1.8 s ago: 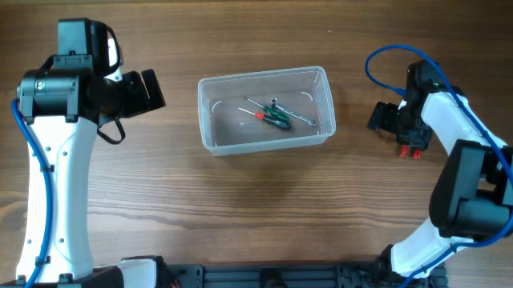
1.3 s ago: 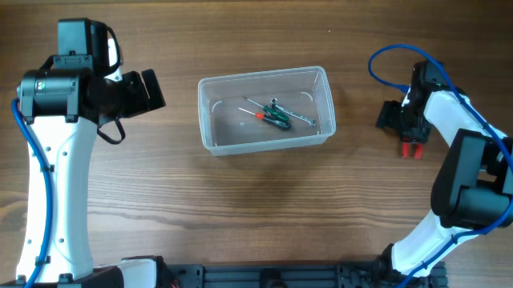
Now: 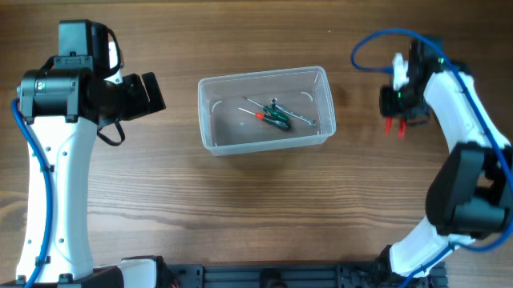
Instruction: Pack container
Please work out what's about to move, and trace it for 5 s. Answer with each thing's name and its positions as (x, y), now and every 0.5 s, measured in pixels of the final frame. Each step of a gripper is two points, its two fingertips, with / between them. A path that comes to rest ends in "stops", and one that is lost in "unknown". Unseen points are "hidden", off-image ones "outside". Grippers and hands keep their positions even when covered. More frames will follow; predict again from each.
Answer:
red-handled snips: (398, 108) (335, 113) (272, 118) (259, 119) stops
orange and black needle-nose pliers: hidden hidden (443, 104) (443, 104) (443, 104) (443, 104) (444, 104) (443, 104) (421, 95) (366, 71) (312, 48)
robot's right gripper: (385, 106)/(390, 106) (265, 101)/(266, 96) (262, 119)/(270, 87) (440, 69)/(487, 73) (420, 105)/(457, 112) (415, 106)/(447, 113) (414, 107)/(446, 111) (424, 109)/(440, 111) (430, 110)/(433, 111) (427, 110)/(431, 111) (349, 45)/(352, 42)

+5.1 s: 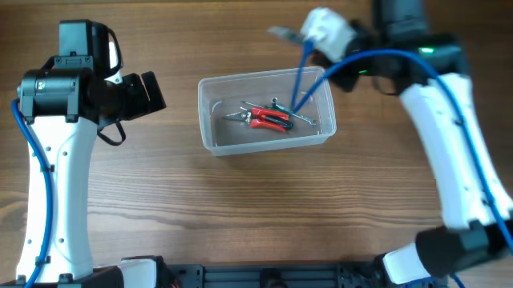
orange and black needle-nose pliers: (301, 43) (265, 105) (269, 112) stops
robot's left gripper: (114, 113)/(159, 98) (114, 113)/(159, 98) (114, 112)/(159, 97) (95, 62)/(143, 50) (90, 111)/(140, 101) (98, 141)/(146, 134) (105, 158)/(152, 153) stops
robot's right gripper: (312, 61)/(313, 57) (275, 119)/(277, 113) (290, 50)/(307, 33) (399, 1)/outside (409, 79)/(466, 76) (388, 128)/(437, 126) (378, 135)/(423, 132) (402, 141)/(460, 140) (384, 138)/(437, 136) (384, 142)/(429, 148) (384, 142)/(429, 148)

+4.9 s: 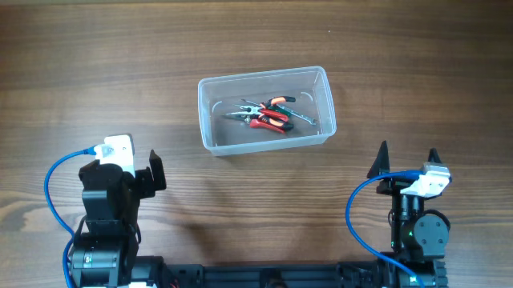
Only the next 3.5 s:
robot's left gripper: (105, 158)/(152, 153) (118, 160)/(165, 160) (136, 154)/(176, 152) (150, 149)/(192, 159) stops

